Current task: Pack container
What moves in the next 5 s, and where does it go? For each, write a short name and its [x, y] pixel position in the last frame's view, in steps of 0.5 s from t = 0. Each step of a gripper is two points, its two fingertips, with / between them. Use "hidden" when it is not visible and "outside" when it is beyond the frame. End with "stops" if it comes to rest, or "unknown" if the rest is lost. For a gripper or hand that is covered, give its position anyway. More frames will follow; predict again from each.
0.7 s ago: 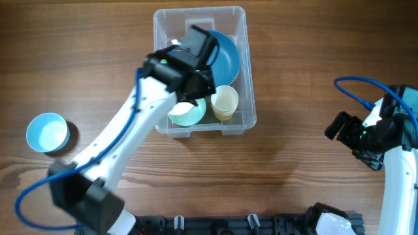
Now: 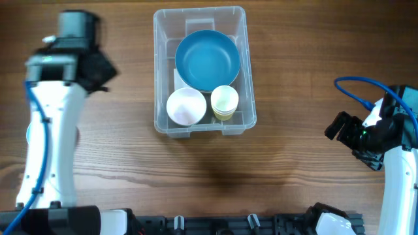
light blue bowl: [48, 133] [56, 137] [110, 118] [171, 95] [178, 100] [185, 105] stops
robot's left gripper: [88, 85]/[107, 72] [65, 134]/[74, 121] [98, 107]/[98, 107] [194, 87]/[194, 87] [193, 103]/[212, 100] [88, 70]/[119, 46] [99, 86]/[125, 64] [96, 92]/[125, 72] [96, 124]/[133, 108] [107, 156]/[138, 144] [108, 160]/[140, 149]
robot's right gripper: [328, 131]/[358, 153] [328, 131]/[358, 153] [328, 131]/[358, 153] [328, 131]/[358, 153] [328, 131]/[358, 153] [328, 114]/[359, 133] [278, 72]/[311, 76] [298, 72]/[338, 75] [309, 126]/[345, 134] [312, 132]/[346, 142] [312, 131]/[343, 146]

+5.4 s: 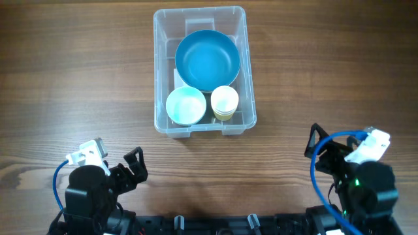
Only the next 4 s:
robot's left gripper: [108, 162]/[140, 150] [108, 162]/[140, 150] [108, 162]/[140, 150] [108, 162]/[140, 150] [108, 162]/[140, 150] [103, 153]/[134, 142] [106, 123]/[143, 126] [109, 124]/[145, 126] [109, 124]/[145, 126]
robot's right gripper: [315, 126]/[347, 137] [306, 120]/[346, 117] [283, 127]/[319, 117] [292, 123]/[329, 118] stops

